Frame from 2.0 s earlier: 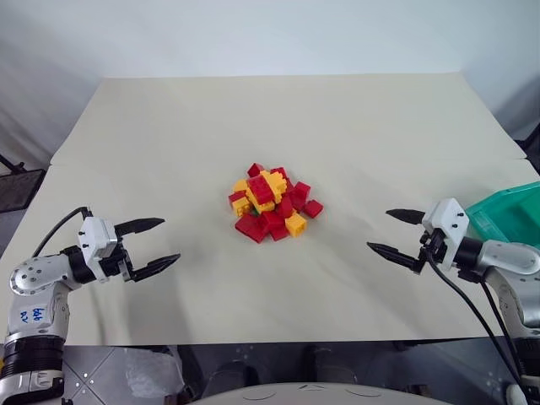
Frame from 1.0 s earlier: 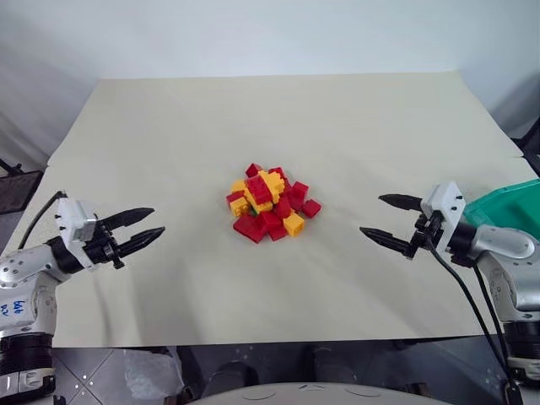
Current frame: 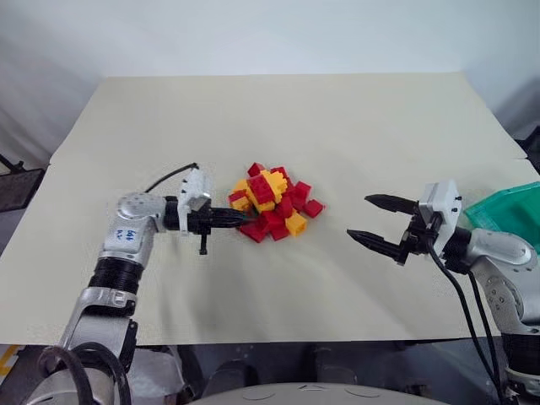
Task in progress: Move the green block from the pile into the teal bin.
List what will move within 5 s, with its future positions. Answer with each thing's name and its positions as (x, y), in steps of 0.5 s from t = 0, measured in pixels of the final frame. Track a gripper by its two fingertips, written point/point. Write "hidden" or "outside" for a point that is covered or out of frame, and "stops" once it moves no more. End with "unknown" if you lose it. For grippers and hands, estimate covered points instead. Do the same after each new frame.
green block: (257, 208) hidden (267, 202) stops
red sloped block: (260, 189) (252, 181) (245, 157) (240, 158) (240, 158) (244, 157) (243, 157) (246, 156) hidden hidden (235, 155)
long yellow block: (272, 185) (275, 186) (283, 186) stops
yellow studded block: (261, 201) (264, 188) (258, 168) (253, 169) (253, 169) (258, 168) (257, 168) (258, 167) (258, 168) hidden hidden
small red block: (302, 190) (310, 188) (321, 181) stops
left gripper: (248, 215)/(254, 220) (278, 202)/(279, 206) (262, 179)/(262, 181) (235, 186)/(238, 197) (173, 207)/(185, 240) (151, 218)/(166, 259) (236, 188)/(246, 227) (261, 182)/(273, 212) (267, 186)/(274, 214) (263, 186)/(274, 211) (262, 186)/(273, 206)
right gripper: (364, 197)/(346, 230) (375, 199)/(354, 230) (377, 192)/(354, 223) (370, 192)/(351, 224) (365, 197)/(352, 229) (364, 199)/(351, 231) (363, 200)/(348, 232) (364, 207)/(347, 238) (368, 206)/(349, 236) (368, 203)/(349, 234) (369, 202)/(349, 233)

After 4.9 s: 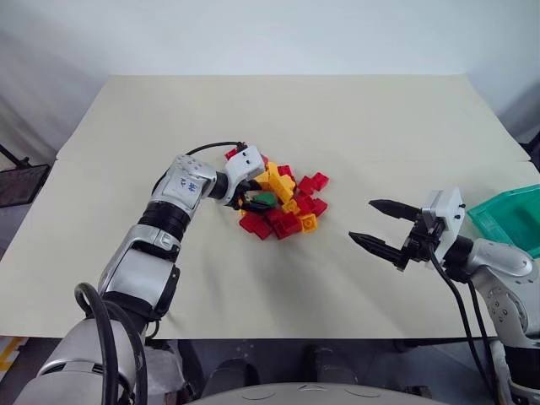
green block: (264, 201) (265, 198) (267, 197) hidden (271, 196) hidden (274, 197) (273, 196) (278, 178) (367, 206) (375, 236)
red and yellow stacked block: (243, 201) (247, 197) (273, 168) (341, 230) (342, 230) (338, 228) (339, 229) (337, 228) (338, 229) (337, 228) hidden
red sloped block: (235, 156) (235, 153) hidden (247, 148) (246, 148) (246, 148) (249, 148) (247, 148) hidden (246, 148) (247, 148)
long yellow block: (280, 186) (283, 186) (289, 186) (296, 182) (297, 182) hidden (298, 178) (296, 178) (300, 178) stops
small red block: (320, 181) (322, 181) (327, 181) (332, 181) (332, 181) (332, 181) (333, 181) (332, 181) (332, 181) hidden (332, 181)
left gripper: (262, 186)/(273, 208) (262, 182)/(271, 199) (304, 156)/(308, 177) (372, 223)/(370, 246) (370, 224)/(370, 246) (322, 192)/(325, 221) (258, 179)/(268, 207) (268, 183)/(278, 207) (274, 173)/(283, 187) (363, 197)/(368, 215) (371, 226)/(375, 245)
right gripper: (369, 202)/(348, 233) (372, 201)/(351, 233) (400, 207)/(381, 240) (444, 217)/(421, 249) (451, 230)/(426, 262) (438, 213)/(415, 244) (432, 212)/(409, 242) (433, 212)/(410, 241) (436, 213)/(413, 244) (453, 220)/(429, 252) (462, 227)/(436, 259)

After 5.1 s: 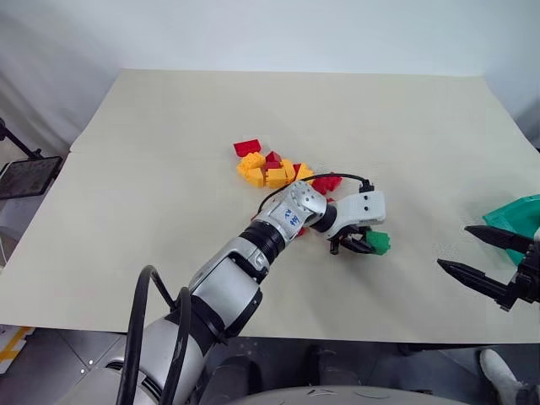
green block: (377, 242) (370, 251) (370, 250) (363, 248) (361, 247) (356, 245) (354, 245) (357, 237) (456, 184) (529, 183) hidden
red and yellow stacked block: hidden (336, 227) (336, 226) (329, 225) (327, 224) (321, 223) stops
red sloped block: (247, 148) (246, 148) (247, 149) (240, 149) (237, 149) (230, 149) (228, 149) (231, 149) (234, 149) (231, 149) (229, 149)
long yellow block: (303, 176) (302, 176) (302, 178) (296, 178) (293, 178) (286, 177) (285, 177) (287, 177) (290, 177) (289, 176) (286, 176)
yellow studded block: (251, 163) (251, 163) (252, 163) (245, 164) (242, 164) (235, 164) (233, 164) (236, 163) (240, 163) (238, 163) (235, 163)
small red block: (332, 181) (331, 181) (332, 181) (325, 180) (323, 180) (316, 178) (315, 178) (317, 178) (320, 179) (318, 178) (316, 178)
left gripper: (373, 232)/(376, 251) (373, 205)/(376, 241) (325, 177)/(336, 211) (235, 202)/(247, 238) (191, 230)/(201, 270) (195, 237)/(204, 282) (219, 229)/(222, 279) (239, 214)/(239, 264) (273, 193)/(275, 238) (292, 192)/(294, 233) (278, 190)/(284, 231)
right gripper: (464, 228)/(437, 260) (457, 219)/(430, 251) (441, 209)/(419, 241) (417, 216)/(403, 250) (407, 224)/(397, 261) (373, 223)/(370, 260) (352, 229)/(354, 264) (356, 226)/(351, 249) (460, 179)/(443, 193) (532, 178)/(517, 189) (530, 181)/(511, 197)

